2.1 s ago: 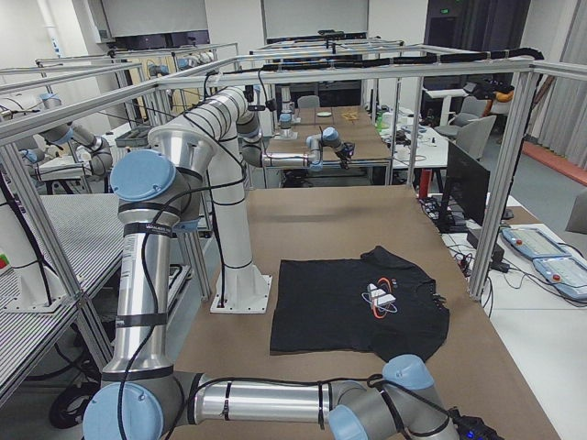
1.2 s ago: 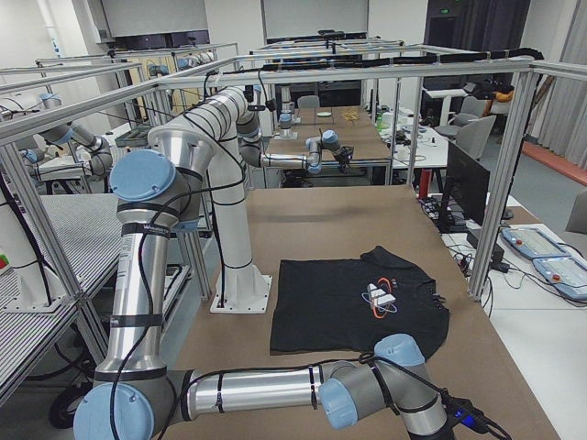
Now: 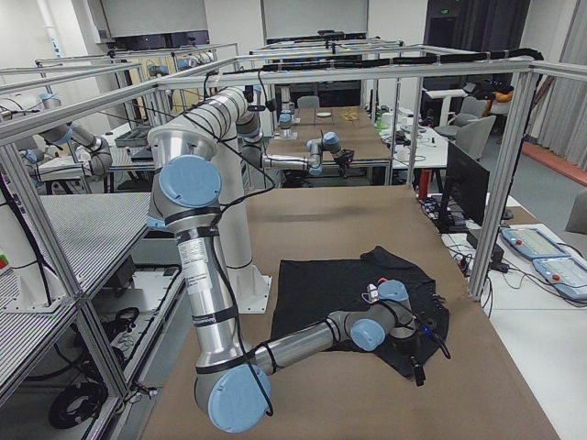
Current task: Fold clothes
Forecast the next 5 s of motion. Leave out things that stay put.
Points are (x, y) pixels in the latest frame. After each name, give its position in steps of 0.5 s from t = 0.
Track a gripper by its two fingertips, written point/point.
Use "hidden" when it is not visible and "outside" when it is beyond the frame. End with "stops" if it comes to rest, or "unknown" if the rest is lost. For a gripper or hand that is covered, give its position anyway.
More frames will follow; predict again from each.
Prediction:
left gripper: (420, 386)/(423, 379) (416, 385)/(419, 379) (413, 384)/(415, 379) (409, 382)/(411, 379) (400, 359)/(402, 357) (390, 335)/(392, 333) (391, 326)/(393, 324) (394, 321)/(396, 320) (393, 319)/(396, 315) (390, 318)/(393, 312) (387, 317)/(389, 312)
right gripper: (341, 176)/(347, 176) (341, 176)/(346, 176) (341, 176)/(346, 176) (340, 176)/(346, 176) (340, 176)/(345, 176) (339, 177)/(345, 177) (340, 177)/(345, 177) (340, 177)/(346, 177) (341, 177)/(347, 177) (349, 189)/(354, 188) (365, 214)/(367, 212)

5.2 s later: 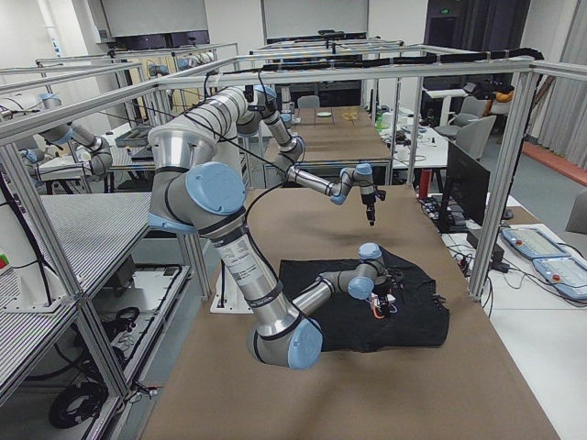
left gripper: (385, 317)/(388, 312) (385, 318)/(387, 312) (384, 318)/(387, 312) (383, 317)/(386, 311) (382, 316)/(385, 310) (381, 319)/(384, 313) (381, 323)/(383, 317) (381, 326)/(383, 320) (381, 329)/(383, 323) (351, 325)/(357, 317) (320, 320)/(329, 310)
right gripper: (371, 225)/(373, 222) (376, 237)/(377, 233) (378, 245)/(379, 241) (379, 247)/(380, 244) (378, 244)/(380, 243) (383, 250)/(385, 250) (389, 261)/(391, 260) (395, 265)/(397, 264) (401, 270)/(404, 268) (378, 264)/(379, 260) (353, 256)/(352, 252)

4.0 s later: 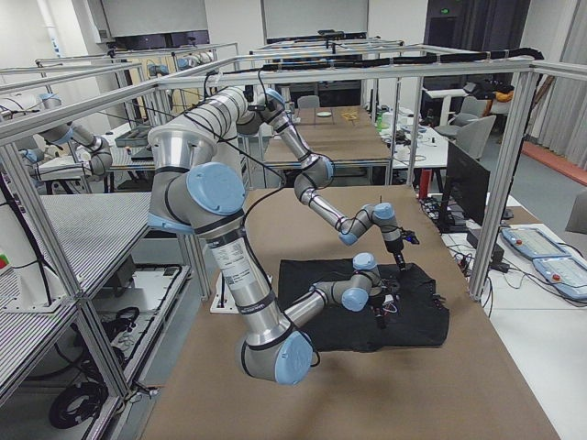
left gripper: (381, 329)/(383, 324) (349, 325)/(355, 317) (318, 320)/(327, 310) (294, 322)/(305, 311) (281, 336)/(292, 327) (269, 349)/(279, 342) (271, 348)/(275, 346) (269, 346)/(272, 344) (266, 344)/(269, 342) (263, 341)/(266, 339) (264, 339)/(266, 337)
right gripper: (402, 270)/(405, 269) (376, 263)/(377, 260) (351, 256)/(350, 251) (335, 251)/(332, 246) (334, 252)/(331, 247) (332, 253)/(329, 248) (330, 254)/(328, 248) (317, 256)/(315, 252) (301, 258)/(301, 255) (285, 260)/(286, 259) (282, 260)/(284, 259)

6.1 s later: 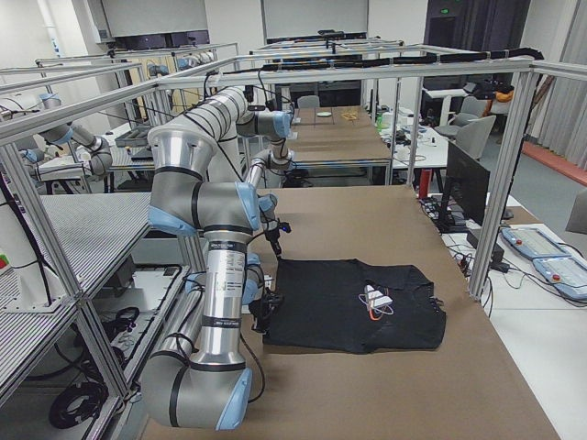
black printed T-shirt: (354, 307) (361, 306) (369, 305) (376, 305) (383, 305) (390, 304) (394, 305) (396, 305) stops
left gripper: (264, 335)/(267, 333) (295, 326)/(297, 325) (325, 318)/(328, 316) (355, 320)/(358, 319) (385, 324)/(388, 323) (415, 328)/(418, 326) (426, 335)/(428, 333) (428, 336)/(432, 334) (430, 336)/(435, 332) (432, 336)/(438, 331) (396, 338)/(404, 333)
right gripper: (278, 259)/(280, 258) (298, 250)/(300, 249) (317, 240)/(319, 239) (336, 238)/(338, 237) (354, 237)/(356, 236) (372, 237)/(374, 236) (384, 243)/(385, 242) (393, 244)/(395, 242) (402, 244)/(405, 242) (412, 244)/(414, 241) (413, 243)/(415, 240)

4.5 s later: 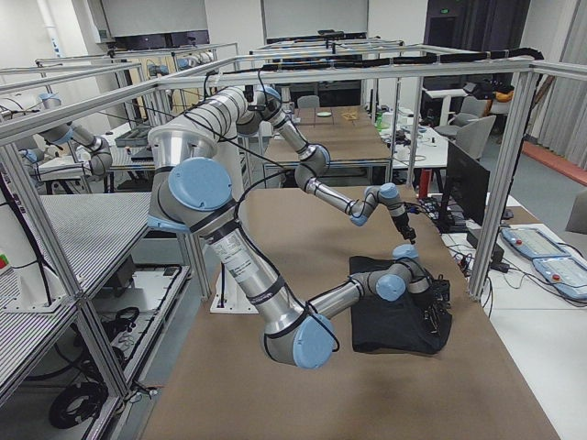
black printed T-shirt: (399, 305) (399, 305) (399, 305) (399, 305) (399, 305) (397, 305) (377, 308) (350, 311) (324, 314) (316, 315) (316, 315)
left gripper: (432, 335)/(438, 331) (395, 338)/(403, 333) (359, 340)/(368, 335) (352, 344)/(361, 340) (349, 348)/(358, 345) (349, 346)/(353, 345) (317, 319)/(320, 318) (301, 312)/(305, 310) (285, 304)/(289, 302) (288, 303)/(293, 302) (300, 305)/(306, 304)
right gripper: (412, 244)/(415, 241) (413, 243)/(415, 240) (414, 243)/(416, 239) (414, 243)/(416, 239) (414, 243)/(416, 239) (414, 244)/(416, 240) (413, 244)/(416, 240) (407, 248)/(410, 243) (401, 251)/(404, 247) (384, 255)/(387, 251) (362, 259)/(366, 256)

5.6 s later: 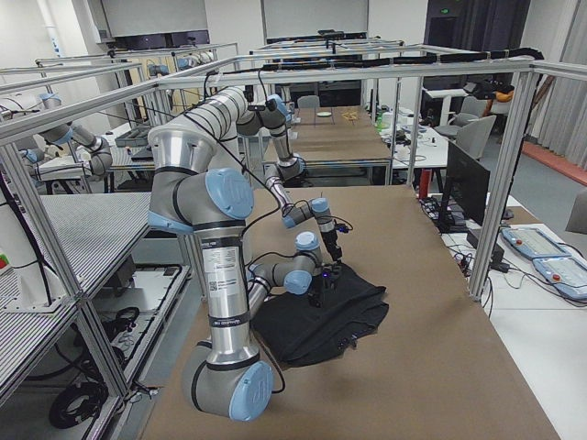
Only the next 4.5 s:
black printed T-shirt: (316, 315) (316, 315) (316, 315) (320, 313) (330, 307) (344, 303) (361, 302) (368, 302) stops
left gripper: (313, 307)/(321, 307) (313, 308)/(322, 308) (314, 309)/(322, 309) (315, 310)/(323, 310) (316, 311)/(324, 311) (317, 311)/(325, 311) (319, 311)/(327, 311) (319, 308)/(327, 307) (319, 304)/(325, 301) (319, 299)/(324, 294)
right gripper: (337, 264)/(341, 261) (337, 265)/(341, 263) (337, 265)/(340, 264) (343, 263)/(346, 262) (360, 256)/(363, 256) (383, 257)/(386, 255) (412, 264)/(415, 261) (422, 263)/(425, 260) (418, 258)/(422, 254) (415, 253)/(418, 249)

